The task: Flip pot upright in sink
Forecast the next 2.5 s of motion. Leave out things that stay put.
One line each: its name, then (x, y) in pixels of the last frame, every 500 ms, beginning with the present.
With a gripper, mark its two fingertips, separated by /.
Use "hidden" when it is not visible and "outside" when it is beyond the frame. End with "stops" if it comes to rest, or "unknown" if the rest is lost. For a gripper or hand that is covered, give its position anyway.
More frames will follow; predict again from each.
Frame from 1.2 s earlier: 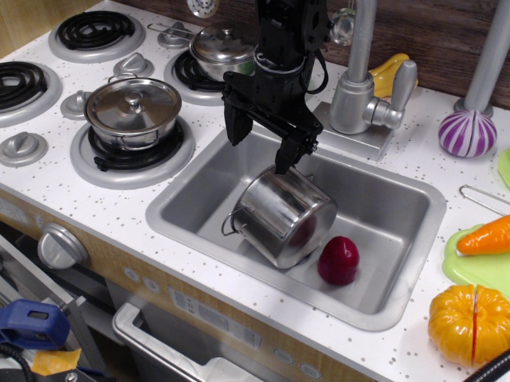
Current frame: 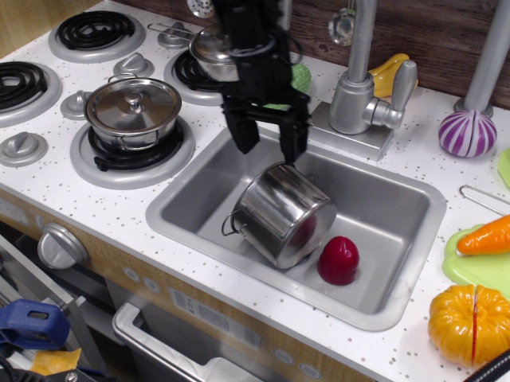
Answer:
tall steel pot: (284, 216) (284, 216) (284, 216) (287, 218) (288, 220) (261, 211)
black gripper: (245, 153)/(291, 163) (243, 162)/(289, 166) (252, 177)/(298, 179) (265, 194)/(315, 194) (290, 198)/(314, 200) (287, 201)/(297, 206)

